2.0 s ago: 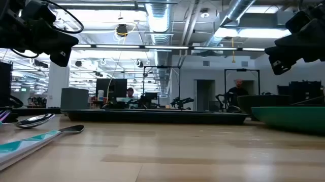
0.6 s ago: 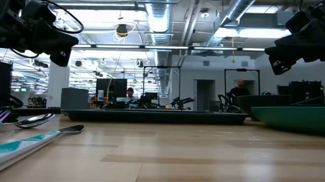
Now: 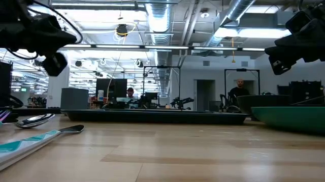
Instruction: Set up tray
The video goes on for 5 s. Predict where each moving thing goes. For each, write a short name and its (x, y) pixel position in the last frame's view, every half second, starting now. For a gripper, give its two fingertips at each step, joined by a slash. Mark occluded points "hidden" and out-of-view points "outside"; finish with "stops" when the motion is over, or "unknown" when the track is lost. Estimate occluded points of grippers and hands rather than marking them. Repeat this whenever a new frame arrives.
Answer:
grey mug: (75, 101) (75, 101) (75, 101) (75, 101) (75, 101) (74, 101) (74, 101) (93, 91) (116, 78) (145, 73) (180, 81)
robot's left gripper: (77, 41)/(77, 41) (87, 47)/(87, 47) (88, 33)/(88, 33) (90, 24)/(90, 24) (76, 67)/(77, 68) (77, 82)/(79, 83) (71, 94)/(72, 95) (72, 95)/(72, 95) (106, 70)/(106, 70) (156, 66)/(156, 66) (193, 70)/(193, 70)

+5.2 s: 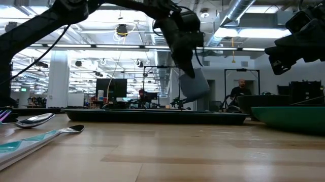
grey mug: (194, 84) (191, 88) (187, 91) (179, 94) (178, 76) (176, 59) (177, 47) (183, 41) (188, 38) (192, 35) (191, 38)
robot's left gripper: (191, 79)/(191, 79) (189, 84)/(189, 84) (183, 86)/(183, 86) (174, 88)/(174, 88) (171, 81)/(171, 81) (168, 49)/(168, 49) (164, 41)/(164, 41) (169, 34)/(169, 34) (180, 29)/(180, 29) (179, 29)/(179, 29) (178, 33)/(177, 33)
robot's right gripper: (274, 46)/(266, 52) (274, 45)/(266, 52) (274, 46)/(266, 52) (267, 33)/(261, 42) (257, 19)/(253, 30) (224, 50)/(226, 54) (199, 43)/(201, 45) (193, 44)/(194, 46) (193, 43)/(194, 45) (193, 43)/(193, 43) (195, 46)/(195, 46)

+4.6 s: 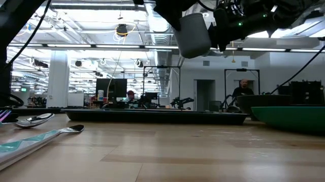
grey mug: (191, 35) (191, 39) (190, 48) (191, 60) (197, 71) (202, 85) (204, 95) (204, 100) (200, 102) (198, 103) (198, 93)
dark grey bowl: (264, 108) (264, 108) (264, 108) (264, 108) (264, 108) (264, 108) (268, 107) (272, 105) (270, 107) stops
robot's left gripper: (179, 30)/(179, 30) (177, 35)/(176, 35) (169, 43)/(170, 44) (164, 48)/(168, 49) (167, 52)/(171, 51) stops
robot's right gripper: (193, 43)/(193, 43) (196, 47)/(196, 47) (202, 51)/(202, 51) (207, 62)/(207, 62) (216, 70)/(216, 70) (223, 82)/(223, 82) (226, 96)/(226, 96) (223, 100)/(224, 100) (217, 96)/(218, 96) (214, 96)/(217, 96) (214, 81)/(218, 80)

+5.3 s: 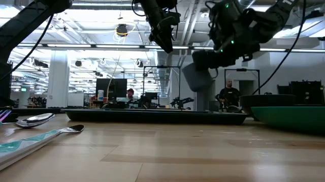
grey mug: (198, 76) (191, 88) (192, 98) (196, 100) (196, 103) (194, 104) stops
robot's left gripper: (169, 52)/(172, 51) (169, 52)/(172, 51) (169, 52)/(171, 51) (169, 52)/(172, 51) (170, 52)/(172, 51) (170, 52)/(172, 51) (169, 52)/(172, 51) (169, 52)/(172, 51) (169, 52)/(172, 51) (172, 51)/(174, 49) (168, 35)/(169, 30)
robot's right gripper: (212, 65)/(215, 65) (211, 88)/(211, 88) (212, 95)/(213, 95) (215, 95)/(216, 95) (212, 97)/(216, 96) (209, 97)/(216, 96) (206, 95)/(213, 94) (206, 94)/(213, 92) (201, 92)/(208, 91) (170, 45)/(177, 50) (233, 10)/(236, 20)

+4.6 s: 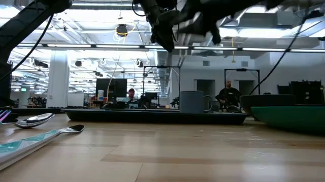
green plate: (311, 119) (311, 119) (311, 119) (311, 119) (311, 119) (311, 119) (311, 119) (311, 119) (310, 118) (308, 105) (294, 81)
robot's left gripper: (171, 51)/(173, 49) (169, 29)/(169, 22) (171, 8)/outside (153, 24)/(155, 14) (109, 35)/(109, 26) (96, 41)/(94, 33) (97, 43)/(97, 35) stops
robot's right gripper: (173, 25)/(178, 32) (249, 12)/(252, 22) (294, 21)/(297, 30) outside outside outside outside outside outside outside outside

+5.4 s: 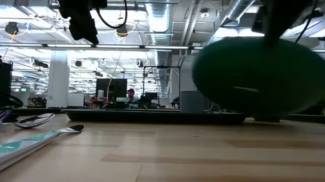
green plate: (260, 76) (221, 76) (210, 87) (201, 98) (193, 109) stops
robot's left gripper: (98, 43)/(96, 36) (99, 44)/(98, 37) (100, 45)/(99, 38) (100, 45)/(101, 39) (100, 45)/(101, 39) (101, 45)/(102, 39) (102, 48)/(103, 42) (113, 61)/(115, 58) (114, 64)/(116, 60) stops
robot's right gripper: (266, 48)/(266, 48) (234, 55)/(234, 55) (222, 92)/(222, 92) (204, 99)/(204, 99) (204, 98)/(202, 99) (187, 55)/(187, 57) (229, 51)/(230, 52) (252, 72)/(254, 73) (258, 80)/(260, 80) (255, 95)/(256, 94) (254, 99)/(255, 99)

